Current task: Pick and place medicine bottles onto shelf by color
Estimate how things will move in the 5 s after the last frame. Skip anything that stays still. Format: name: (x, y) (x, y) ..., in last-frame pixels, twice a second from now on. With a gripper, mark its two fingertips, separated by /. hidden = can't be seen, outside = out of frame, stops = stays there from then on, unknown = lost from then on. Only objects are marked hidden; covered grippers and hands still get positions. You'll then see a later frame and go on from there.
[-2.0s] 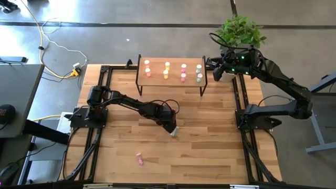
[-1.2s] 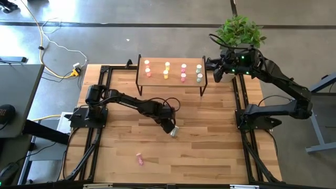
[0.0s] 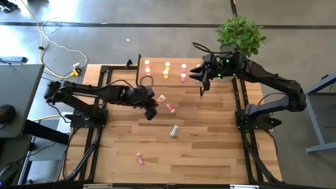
orange-yellow bottle with white cap: (161, 99) (157, 95) (156, 90) (156, 85) (156, 82) (155, 81) (157, 80) (158, 80) (158, 79) (158, 78) (160, 70)
robot's left gripper: (157, 102)/(158, 105) (154, 98)/(155, 100) (155, 93)/(156, 96) (156, 87)/(156, 90) (156, 84)/(156, 87) (156, 84)/(156, 87) (157, 83)/(158, 86) (158, 82)/(158, 85) (158, 81)/(158, 84) (157, 78)/(159, 85) (156, 75)/(158, 83)
robot's right gripper: (189, 76)/(190, 72) (177, 73)/(177, 68) (166, 71)/(167, 66) (166, 65)/(167, 59) (159, 77)/(159, 70) (155, 81)/(155, 74) (154, 81)/(154, 74) (154, 81)/(155, 75) (155, 80)/(155, 76) (155, 80)/(155, 76) (156, 72)/(157, 68)

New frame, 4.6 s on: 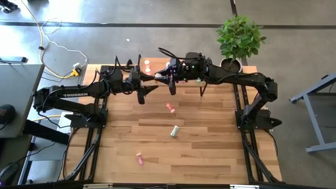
orange-yellow bottle with white cap: (158, 78) (161, 68) (169, 50) (172, 42) (170, 49) (169, 55) (169, 57) (168, 57) (165, 50) (167, 55) (168, 58)
robot's left gripper: (157, 78)/(159, 86) (155, 74)/(158, 82) (153, 68)/(156, 75) (147, 59)/(152, 66) stops
robot's right gripper: (155, 79)/(155, 75) (157, 69)/(158, 66) (166, 50)/(167, 47) (171, 38)/(173, 35) (167, 49)/(168, 46) (166, 54)/(167, 52) (166, 57)/(167, 55) (166, 57)/(167, 55) (162, 50)/(163, 47) (164, 55)/(165, 53) (165, 59)/(166, 56)

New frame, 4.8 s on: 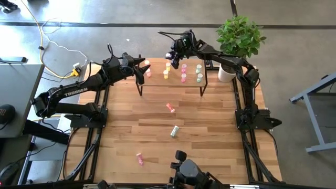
robot's left gripper: (145, 59)/(150, 65) (145, 59)/(150, 65) (145, 59)/(150, 65) (145, 59)/(150, 65) (145, 60)/(150, 66) (145, 61)/(149, 68) (138, 60)/(143, 67) (133, 62)/(139, 68) (133, 65)/(138, 71) stops
robot's right gripper: (165, 58)/(166, 55) (166, 59)/(167, 57) (166, 60)/(167, 56) (166, 60)/(167, 56) (165, 55)/(166, 51) (167, 57)/(169, 52) (163, 71)/(164, 66) (156, 65)/(158, 60) (158, 76)/(160, 71) (160, 77)/(161, 72) (161, 77)/(163, 72)

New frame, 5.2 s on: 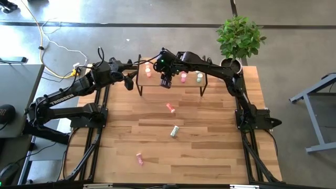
robot's left gripper: (133, 65)/(138, 71) (133, 65)/(138, 71) (135, 67)/(139, 74) (136, 77)/(139, 84) (135, 90)/(139, 96) (130, 109)/(135, 112) (127, 127)/(133, 129) (128, 142)/(135, 143) (131, 149)/(139, 150) (133, 155)/(141, 157) (134, 158)/(142, 159)
robot's right gripper: (162, 77)/(163, 72) (162, 78)/(163, 73) (162, 79)/(164, 74) (170, 91)/(171, 86) (174, 98)/(175, 93) (173, 103)/(173, 98) (174, 100)/(175, 95) (175, 97)/(176, 92) stops

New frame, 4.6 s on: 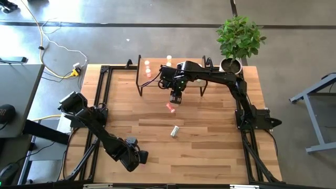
pink bottle with white cap: hidden hidden hidden hidden hidden (143, 151) (146, 140) (149, 130) (146, 118) (148, 108) (150, 102)
robot's left gripper: (134, 157)/(141, 158) (134, 158)/(142, 160) (135, 162)/(142, 163) (133, 162)/(138, 164) (134, 162)/(137, 163) (143, 154)/(145, 155) (150, 143)/(152, 145) (148, 132)/(149, 135) (146, 120)/(147, 123) (147, 110)/(148, 113) (151, 104)/(151, 107)
robot's right gripper: (174, 96)/(175, 91) (174, 96)/(175, 91) (174, 96)/(175, 91) (174, 96)/(175, 91) (174, 96)/(175, 91) (175, 95)/(176, 90) (176, 95)/(176, 90) (176, 95)/(176, 90) (173, 97)/(173, 93) (162, 100)/(162, 96) (157, 99)/(156, 95)

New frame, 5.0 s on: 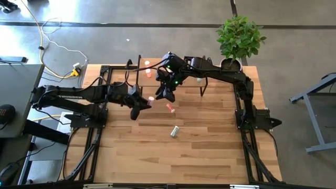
pink bottle with white cap: (150, 102) (151, 96) (152, 93) (152, 91) (152, 90) (152, 90) (154, 86) (165, 68) (176, 49) (182, 45) (184, 51)
robot's left gripper: (151, 104)/(151, 107) (153, 98)/(153, 101) (153, 96)/(153, 99) (154, 93)/(154, 96) (154, 92)/(154, 95) (154, 91)/(154, 95) (154, 88)/(155, 94) (154, 87)/(155, 95) (152, 80)/(154, 88) (148, 66)/(152, 74) (144, 61)/(148, 67)
robot's right gripper: (157, 99)/(156, 95) (150, 91)/(150, 86) (150, 92)/(150, 86) (151, 93)/(151, 88) (151, 92)/(151, 89) (151, 91)/(152, 89) (152, 92)/(152, 89) (157, 83)/(158, 80) (171, 55)/(173, 52) (185, 40)/(186, 38) (182, 51)/(183, 49)

